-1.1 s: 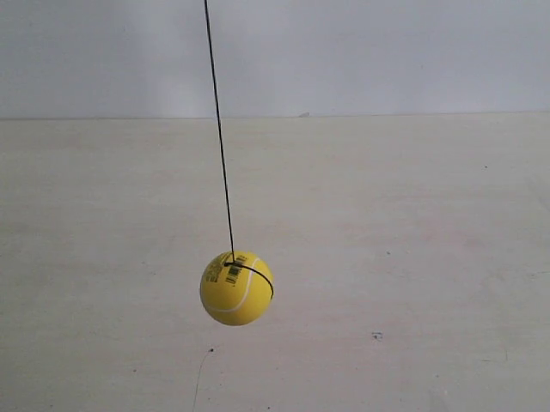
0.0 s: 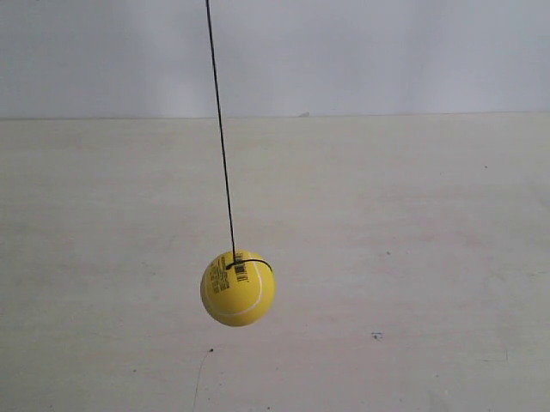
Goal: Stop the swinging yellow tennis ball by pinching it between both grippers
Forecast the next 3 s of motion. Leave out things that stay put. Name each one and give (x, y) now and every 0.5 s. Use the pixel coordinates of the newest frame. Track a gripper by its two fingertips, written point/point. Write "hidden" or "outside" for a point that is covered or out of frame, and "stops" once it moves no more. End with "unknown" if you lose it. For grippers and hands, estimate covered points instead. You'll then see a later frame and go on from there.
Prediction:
yellow tennis ball: (237, 288) (235, 288) (233, 287) (236, 285) (237, 274) (225, 274) (235, 275)
robot's right gripper: outside (538, 251)/(538, 251) outside outside outside outside outside

